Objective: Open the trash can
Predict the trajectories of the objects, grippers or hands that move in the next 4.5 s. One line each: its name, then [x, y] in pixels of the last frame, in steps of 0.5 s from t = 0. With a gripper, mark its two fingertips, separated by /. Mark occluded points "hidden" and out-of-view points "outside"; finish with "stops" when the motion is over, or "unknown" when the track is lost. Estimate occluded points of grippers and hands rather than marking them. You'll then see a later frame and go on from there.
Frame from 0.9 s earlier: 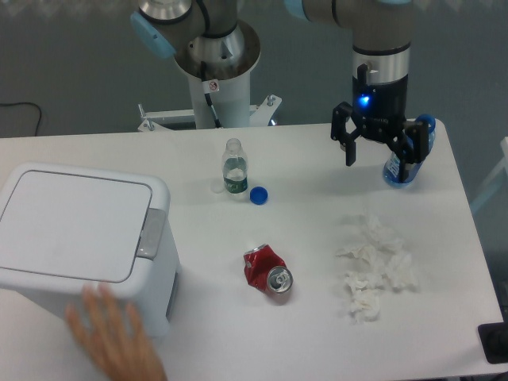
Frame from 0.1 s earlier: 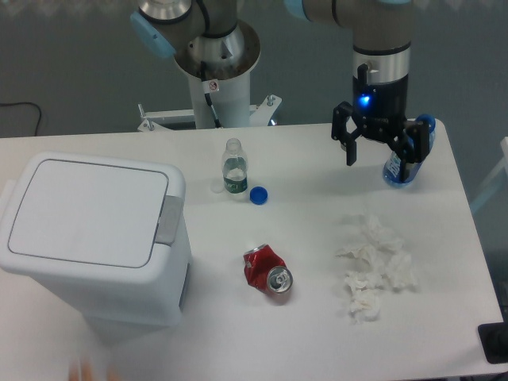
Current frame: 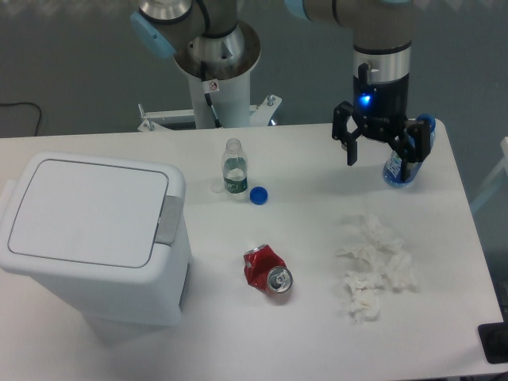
gripper: [402, 178]/[354, 164] [405, 174]/[354, 162] [401, 186]/[343, 181] [371, 210]/[310, 210] [318, 224]/[257, 224] [264, 223]/[203, 220] [244, 224]/[184, 219] [242, 226]/[183, 221] stops

